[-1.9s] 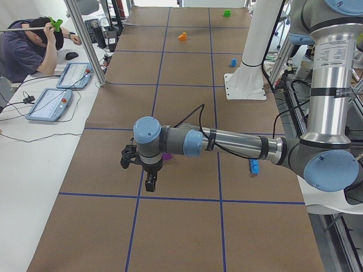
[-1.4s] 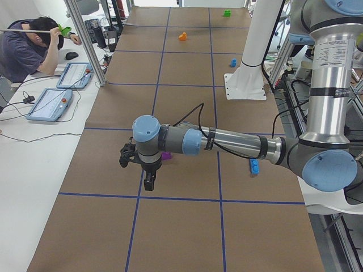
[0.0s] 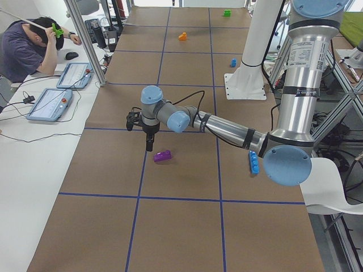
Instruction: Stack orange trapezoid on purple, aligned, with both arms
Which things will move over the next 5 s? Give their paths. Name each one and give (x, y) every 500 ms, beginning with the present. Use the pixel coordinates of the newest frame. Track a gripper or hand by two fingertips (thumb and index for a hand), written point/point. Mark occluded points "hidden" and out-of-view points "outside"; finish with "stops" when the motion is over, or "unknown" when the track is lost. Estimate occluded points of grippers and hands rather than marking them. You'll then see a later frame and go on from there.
purple trapezoid block: (163, 156) (163, 156) (163, 156) (163, 156) (163, 156) (163, 156) (163, 153) (164, 138) (166, 112) (168, 85) (170, 80)
robot's left gripper: (149, 151)/(151, 136) (155, 156)/(155, 142) (159, 160)/(158, 147) (161, 161)/(160, 148) (163, 162)/(162, 149) (163, 161)/(163, 150) (164, 158)/(163, 151) (164, 145)/(163, 140) (157, 109)/(158, 105) (168, 83)/(169, 79) (173, 82)/(174, 79)

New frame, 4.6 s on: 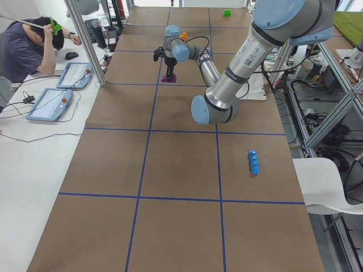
hand on the left: (50, 27)/(52, 26) (51, 27)/(52, 25) (51, 27)/(52, 25) (52, 27)/(53, 25) (54, 28)/(55, 26) (56, 28)/(58, 26) (58, 29)/(60, 27) (60, 30)/(62, 28) (61, 31)/(63, 29) (58, 30)/(60, 28) (56, 29)/(57, 27)
robot's left gripper: (169, 81)/(170, 78) (174, 84)/(174, 80) (174, 85)/(175, 81) (169, 82)/(171, 73) (159, 74)/(161, 64) (158, 76)/(160, 67) (158, 79)/(160, 69) (158, 80)/(160, 71) (158, 80)/(160, 71) (158, 81)/(160, 72) (158, 84)/(161, 74)
robot's right gripper: (172, 7)/(173, 2) (172, 7)/(172, 3) (172, 7)/(172, 3) (171, 7)/(172, 3) (172, 15)/(173, 11) (180, 29)/(182, 24) (183, 36)/(184, 31) (183, 39)/(184, 34) (184, 39)/(184, 35) (184, 39)/(184, 37) (179, 37)/(180, 35)

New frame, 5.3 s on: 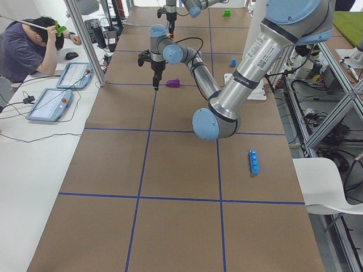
orange trapezoid block: (170, 36) (167, 55) hidden hidden hidden hidden hidden hidden hidden hidden hidden
robot's left gripper: (156, 91)/(160, 81) (148, 114)/(154, 104) (143, 124)/(150, 114) stops
robot's right gripper: (171, 39)/(172, 36) (169, 57)/(169, 54) (169, 73)/(170, 70) (172, 76)/(173, 73) (173, 77)/(175, 74) (175, 78)/(176, 75) (175, 78)/(176, 75) (176, 79)/(177, 76) (176, 81)/(176, 78) (176, 81)/(177, 78) (173, 81)/(175, 74)

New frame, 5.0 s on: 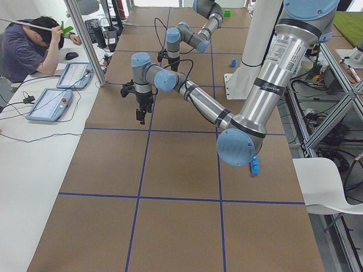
robot's left gripper: (143, 124)/(150, 113) (142, 124)/(149, 113) (138, 138)/(147, 126) (143, 165)/(151, 150) (144, 178)/(152, 162) (152, 197)/(157, 178) (154, 199)/(159, 179) (154, 199)/(159, 179) (154, 201)/(159, 181) stops
robot's right gripper: (173, 80)/(175, 74) (165, 66)/(168, 59) (165, 37)/(166, 31) (170, 15)/(170, 10) (175, 13)/(175, 8) (175, 8)/(176, 3) (178, 7)/(178, 3) (178, 6)/(179, 2) (177, 2)/outside stops

